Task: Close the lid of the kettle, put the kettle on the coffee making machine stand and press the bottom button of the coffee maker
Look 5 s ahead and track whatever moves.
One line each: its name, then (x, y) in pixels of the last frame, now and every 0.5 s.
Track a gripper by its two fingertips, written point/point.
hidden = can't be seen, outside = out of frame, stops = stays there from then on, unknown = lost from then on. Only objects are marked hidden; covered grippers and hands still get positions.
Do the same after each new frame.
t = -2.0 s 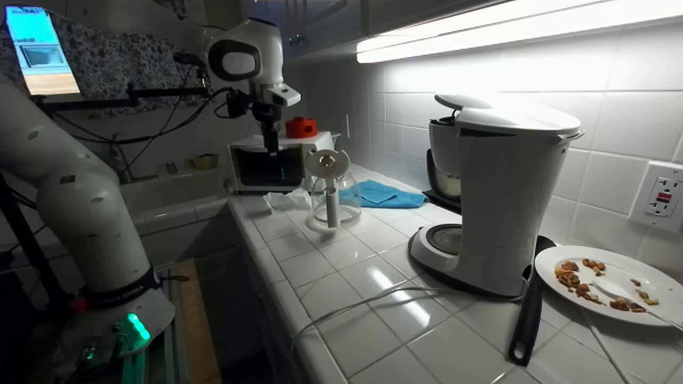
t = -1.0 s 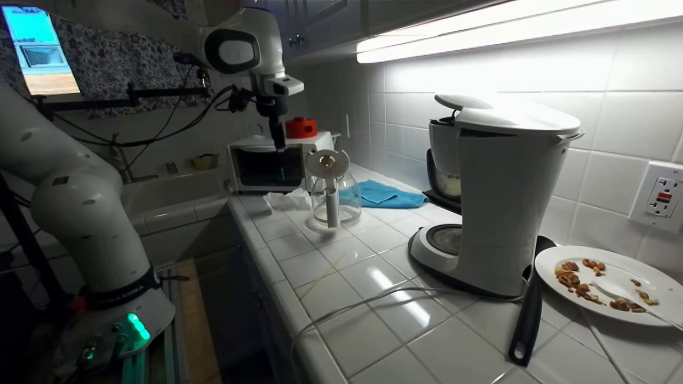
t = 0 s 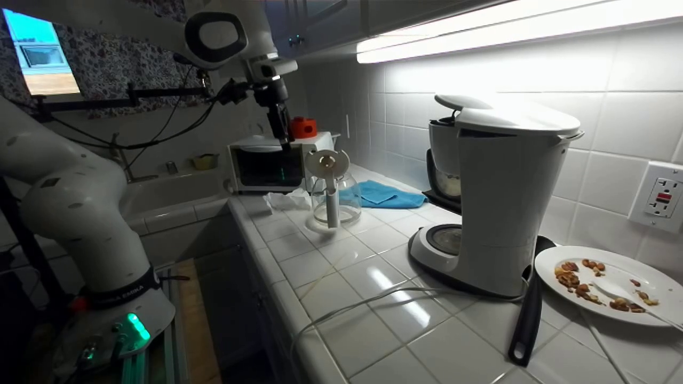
gripper: (289, 151)/(292, 142) (286, 155)/(292, 144) (287, 151)/(294, 140) (301, 152)/(302, 140) (311, 159)/(311, 145) (327, 156)/(325, 139) (324, 151)/(321, 132) (323, 153)/(321, 132) (320, 165)/(321, 144) (324, 167)/(315, 150) (327, 167)/(315, 151)

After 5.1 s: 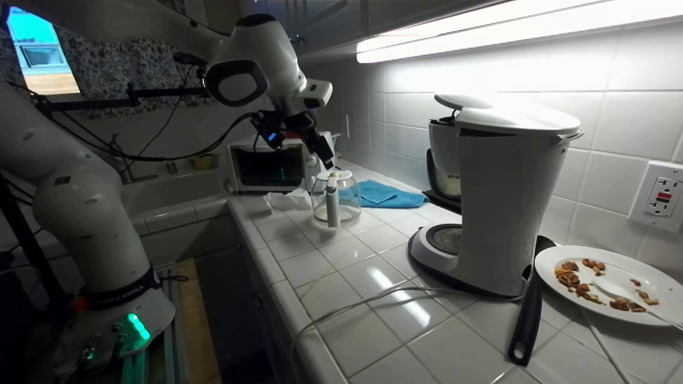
gripper: (329, 168)/(315, 153) (336, 174)/(315, 164) (343, 183)/(317, 176) (346, 186)/(318, 182) (344, 193)/(324, 191) (340, 195)/(330, 193) (338, 196)/(327, 195) (337, 197)/(326, 196) (336, 195)/(324, 196) (326, 199)/(314, 200) (331, 200)/(319, 202)

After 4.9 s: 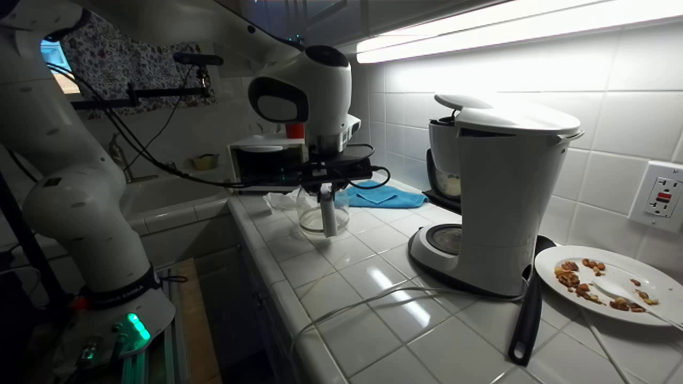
glass coffee kettle with white lid and handle: (322, 206) (328, 205) (340, 202) (343, 201) (358, 197) (380, 194) (390, 195) (397, 194) (402, 192) stops
gripper: (331, 200)/(319, 201) (333, 200)/(321, 200) (341, 198)/(329, 196) (341, 198)/(330, 196) (355, 195)/(344, 193) (367, 186)/(358, 183) (371, 190)/(365, 186) (376, 186)/(371, 181) stops

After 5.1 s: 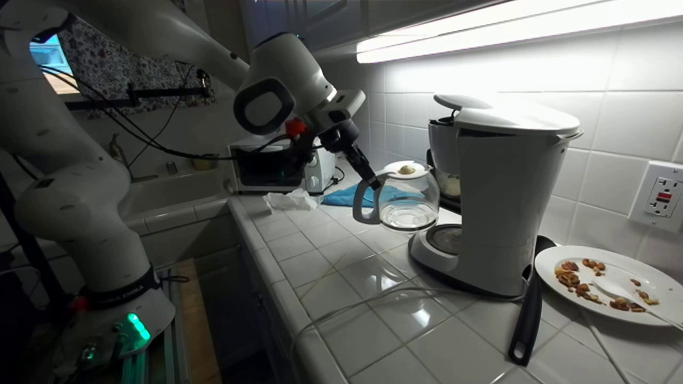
glass coffee kettle with white lid and handle: (403, 197) (405, 200) (412, 204) (422, 205) (433, 207) (440, 209) (445, 211) (450, 213) stops
gripper: (377, 187)/(374, 181) (380, 188)/(376, 182) (385, 190)/(382, 184) (395, 191)/(391, 185) (406, 193)/(402, 187) (414, 195)/(409, 189) (419, 194)/(415, 188) (425, 196)/(420, 190) (427, 197)/(422, 191) (428, 199)/(418, 187) (421, 193)/(408, 178)

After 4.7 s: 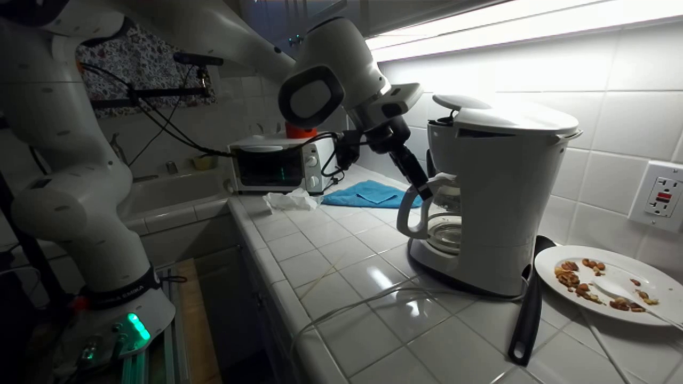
gripper: (427, 197)/(414, 182) (416, 189)/(402, 174) (404, 184)/(390, 170) (390, 178)/(375, 165) (391, 192)/(377, 183) (402, 207)/(396, 204) (408, 211)/(408, 211) (409, 216)/(409, 216) (410, 220)/(410, 220) (411, 224)/(411, 224) (414, 226)/(414, 226)

